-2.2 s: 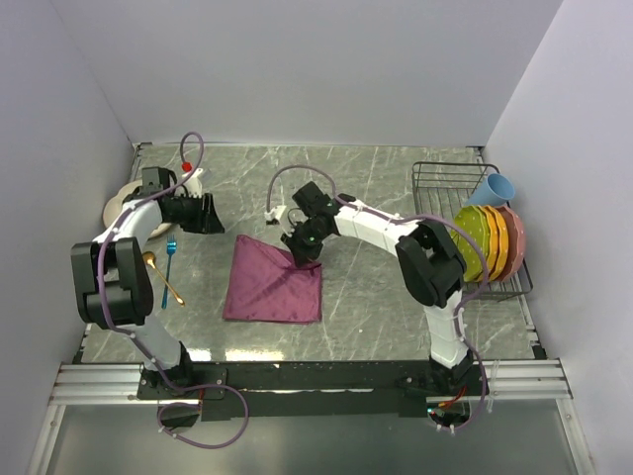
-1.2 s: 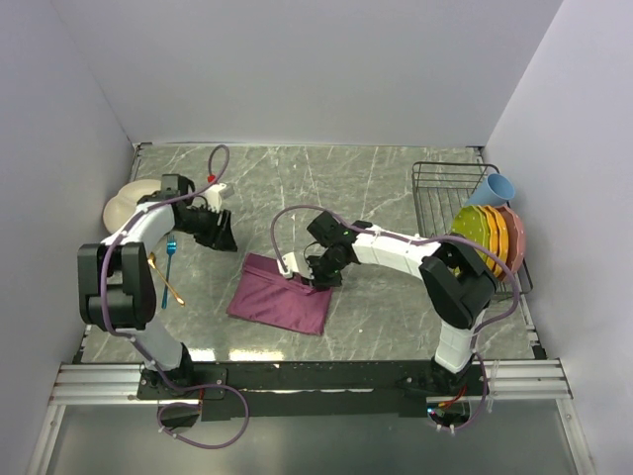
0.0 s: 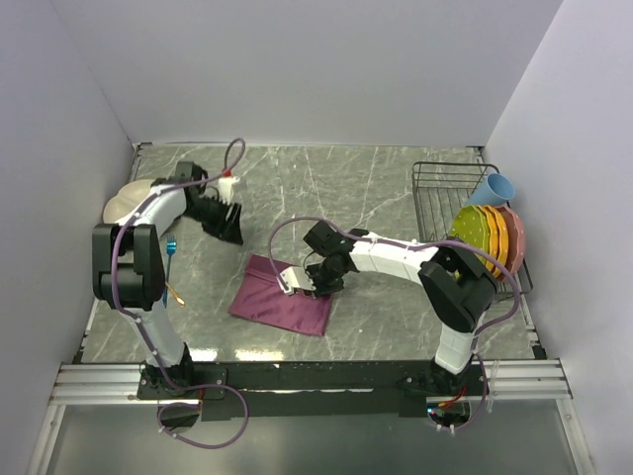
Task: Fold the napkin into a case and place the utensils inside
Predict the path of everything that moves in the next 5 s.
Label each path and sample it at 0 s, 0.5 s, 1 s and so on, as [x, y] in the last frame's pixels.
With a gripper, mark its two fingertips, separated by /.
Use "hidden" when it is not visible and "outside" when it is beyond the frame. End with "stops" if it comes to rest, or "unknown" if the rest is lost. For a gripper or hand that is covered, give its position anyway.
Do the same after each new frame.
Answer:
purple cloth napkin: [283, 296] [282, 290] [283, 290] [285, 292] [287, 293] [287, 293] [287, 293] [287, 294] [287, 295] [287, 289] [290, 284]
robot's left gripper: [233, 238]/[244, 244] [251, 246]/[257, 251] [268, 261]/[271, 263] [268, 276]/[269, 276] [269, 276]/[270, 277] [269, 276]/[270, 277] [269, 276]/[270, 277] [261, 261]/[270, 265] [259, 258]/[268, 263] [259, 263]/[259, 263] [254, 244]/[263, 256]
robot's right gripper: [321, 292]/[321, 292] [318, 281]/[318, 281] [319, 281]/[319, 281] [324, 280]/[319, 268] [323, 263]/[327, 251] [326, 256]/[335, 253] [325, 266]/[325, 266] [329, 276]/[329, 276] [327, 280]/[327, 280] [325, 271]/[325, 271] [327, 262]/[327, 262]

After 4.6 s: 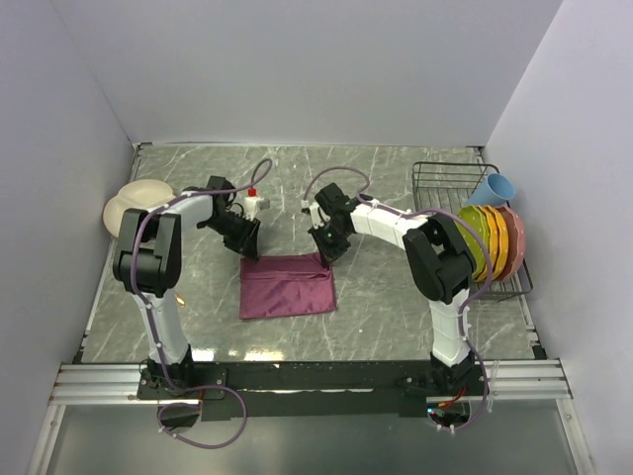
robot's left gripper: [254, 258]/[258, 260] [260, 249]/[269, 262] [269, 258]/[275, 276] [273, 265]/[276, 276] [275, 263]/[277, 271] [275, 263]/[278, 277] [277, 261]/[280, 272] [280, 267]/[280, 268] [283, 274]/[283, 276] [282, 278]/[284, 285] [279, 248]/[284, 252]

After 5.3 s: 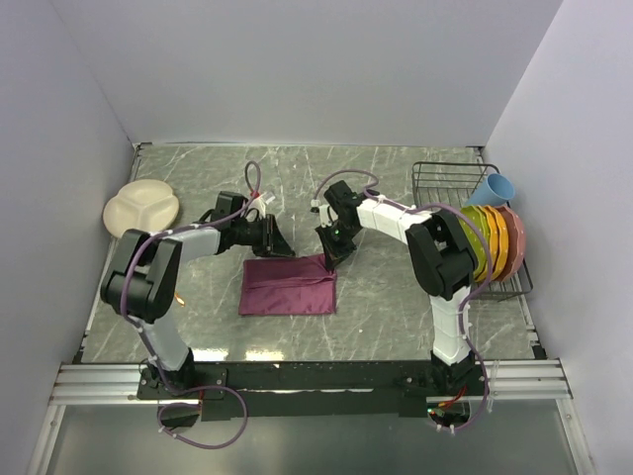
purple cloth napkin: [289, 286] [289, 287] [289, 288] [290, 288] [290, 288] [290, 288] [290, 288] [290, 286] [290, 284] [290, 279] [289, 272]
robot's left gripper: [293, 255]/[295, 254] [314, 259]/[315, 258] [316, 266]/[316, 265] [317, 266]/[317, 265] [314, 265]/[319, 261] [274, 264]/[278, 259] [269, 263]/[276, 275] [290, 308]/[292, 323] [295, 305]/[295, 305] [296, 289]/[296, 289] [296, 267]/[296, 267]
robot's right gripper: [327, 269]/[327, 269] [328, 275]/[328, 275] [327, 276]/[334, 274] [319, 256]/[323, 256] [326, 277]/[329, 278] [327, 277]/[329, 277] [326, 275]/[328, 276] stops

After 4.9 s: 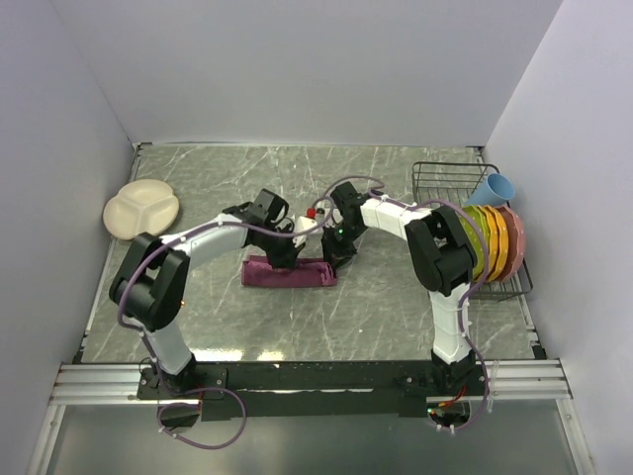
robot's left gripper: [295, 268]/[295, 268] [295, 271]/[295, 271] [296, 270]/[296, 270] [296, 269]/[296, 269] [296, 269]/[296, 269] [295, 267]/[296, 268] [267, 235]/[272, 238] [263, 246]/[269, 246] [263, 241]/[270, 242] [261, 251]/[269, 251] [265, 250]/[273, 253]
robot's right gripper: [326, 272]/[328, 272] [324, 270]/[327, 270] [332, 250]/[343, 250] [315, 257]/[327, 247] [306, 267]/[310, 248] [313, 263]/[314, 258] [316, 260]/[316, 260] [312, 253]/[312, 253] [310, 253]/[310, 253] [311, 251]/[311, 251] [314, 250]/[314, 250]

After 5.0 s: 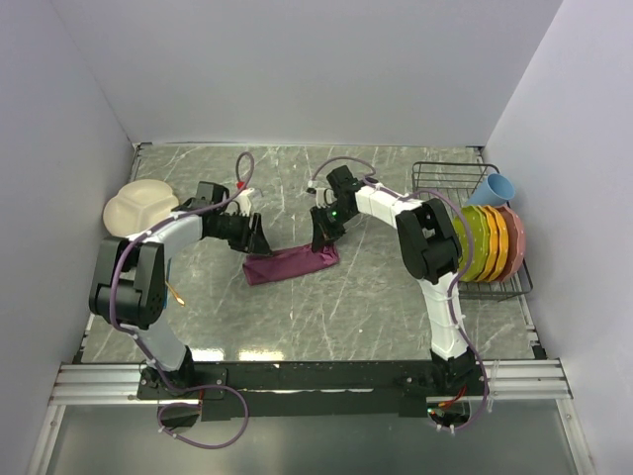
robot's left gripper: [264, 251]/[272, 253] [287, 259]/[288, 259] [287, 268]/[287, 268] [286, 268]/[286, 268] [285, 268]/[285, 267] [285, 258]/[289, 257] [301, 228]/[307, 233] [310, 246]/[315, 251] [312, 245]/[316, 249] stops
robot's right gripper: [314, 250]/[314, 250] [314, 250]/[314, 250] [312, 248]/[318, 248] [289, 252]/[295, 252] [306, 265]/[310, 266] [314, 249]/[318, 250] [327, 234]/[335, 236] [329, 236]/[337, 239] [329, 243]/[338, 246] stops

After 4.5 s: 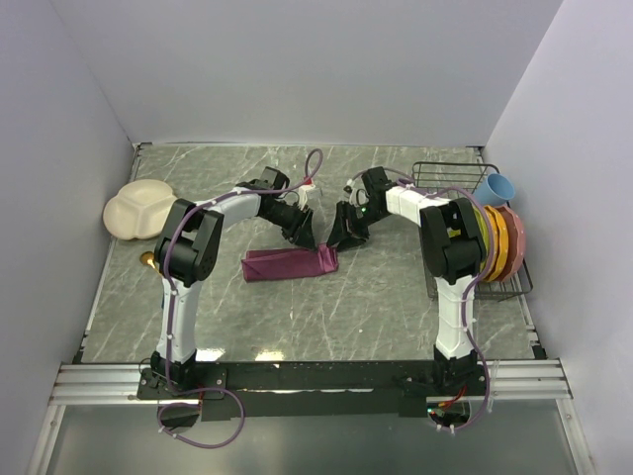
robot's left gripper: [315, 246]/[318, 250] [316, 248]/[316, 249] [314, 245]/[317, 249] [315, 248]/[319, 254] [317, 247]/[322, 254] [317, 247]/[322, 255] [313, 251]/[318, 261] [316, 252]/[317, 258] [314, 256]/[314, 256] [315, 271]/[315, 271] [312, 269]/[312, 269]
robot's right gripper: [328, 245]/[337, 249] [326, 244]/[335, 248] [326, 236]/[333, 241] [326, 237]/[334, 242] [326, 238]/[334, 243] [323, 240]/[331, 245] [322, 240]/[328, 244] [322, 241]/[326, 245] [327, 242]/[330, 244] [320, 254]/[324, 255] [328, 256]/[328, 256]

